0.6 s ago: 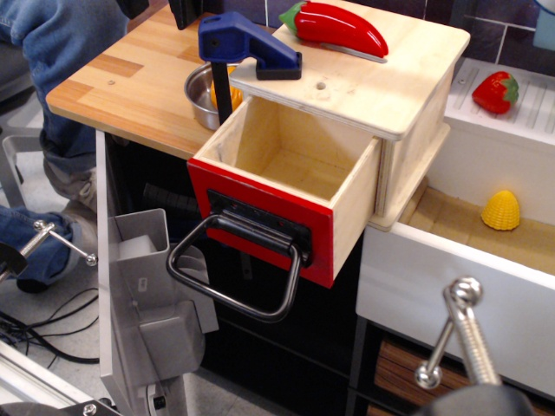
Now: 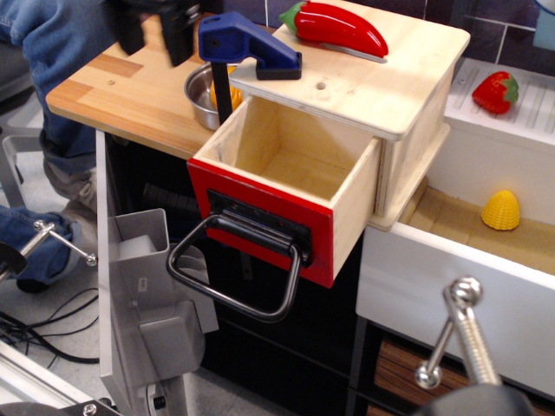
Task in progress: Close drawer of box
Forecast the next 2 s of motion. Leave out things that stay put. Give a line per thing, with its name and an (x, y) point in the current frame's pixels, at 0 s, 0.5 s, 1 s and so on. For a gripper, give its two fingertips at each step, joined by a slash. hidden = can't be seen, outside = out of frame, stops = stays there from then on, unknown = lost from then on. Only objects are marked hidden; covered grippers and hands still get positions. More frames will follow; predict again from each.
black robot gripper: (131, 53)/(179, 64) (85, 113)/(133, 128) (87, 198)/(144, 213) (142, 208)/(206, 225) (198, 218)/(267, 237)

